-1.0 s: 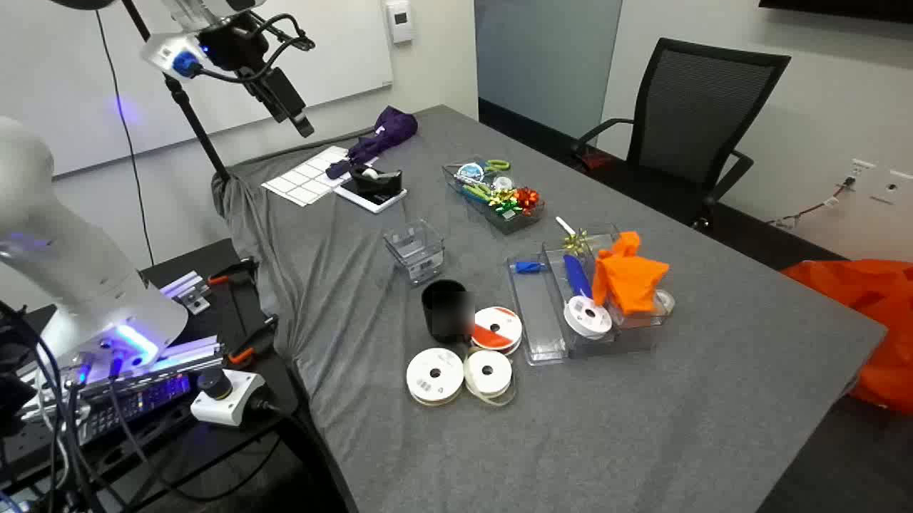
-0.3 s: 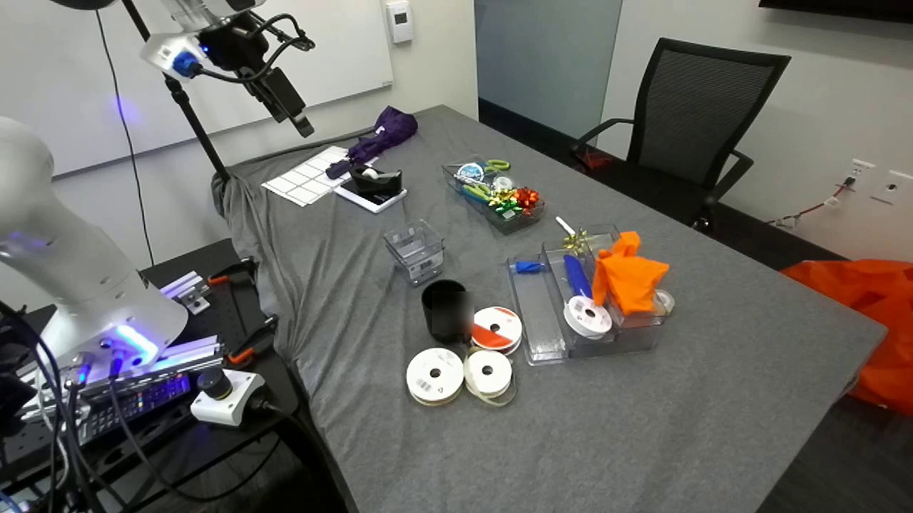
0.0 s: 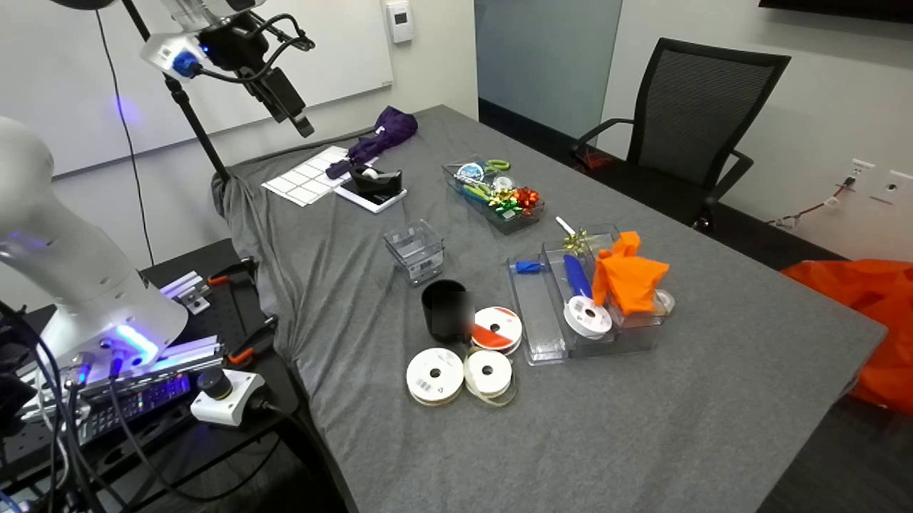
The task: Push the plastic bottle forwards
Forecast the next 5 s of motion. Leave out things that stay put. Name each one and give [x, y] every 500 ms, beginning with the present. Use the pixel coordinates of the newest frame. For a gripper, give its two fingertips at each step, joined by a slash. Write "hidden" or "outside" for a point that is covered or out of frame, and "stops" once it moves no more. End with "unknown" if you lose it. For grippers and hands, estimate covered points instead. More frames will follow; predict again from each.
gripper: [309, 130]/[284, 119] [309, 130]/[284, 119] [309, 130]/[284, 119] [323, 142]/[299, 127] [359, 183]/[337, 163] [375, 221]/[355, 201] [377, 236]/[358, 217] [384, 240]/[365, 220] [398, 275]/[381, 255] [401, 285]/[382, 266] [411, 275]/[389, 256]

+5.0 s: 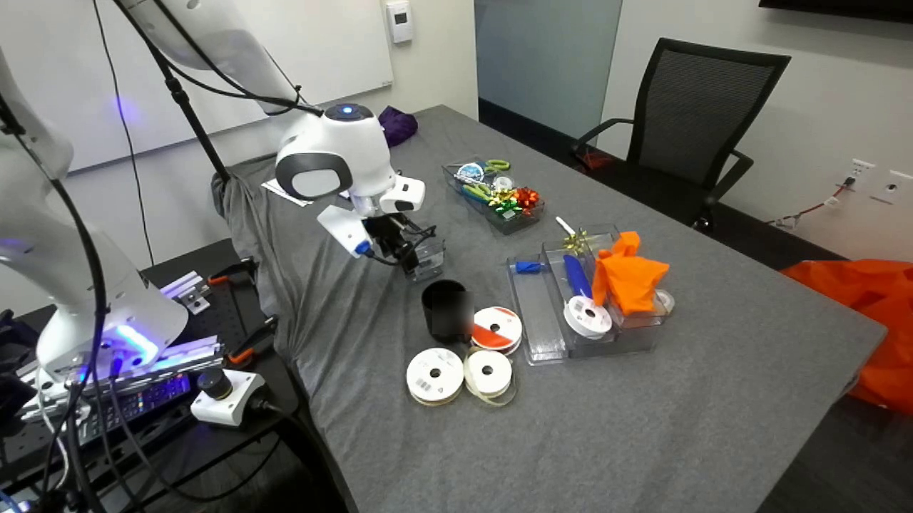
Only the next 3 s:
small clear plastic container: [415, 251] [426, 245] [440, 237] [460, 227] [462, 230] stops
gripper: [411, 275]/[389, 256] [419, 273]/[407, 262] [430, 255]/[429, 255] [453, 244]/[453, 244] [462, 257]/[462, 257] [456, 286]/[455, 286] [428, 284]/[428, 283]

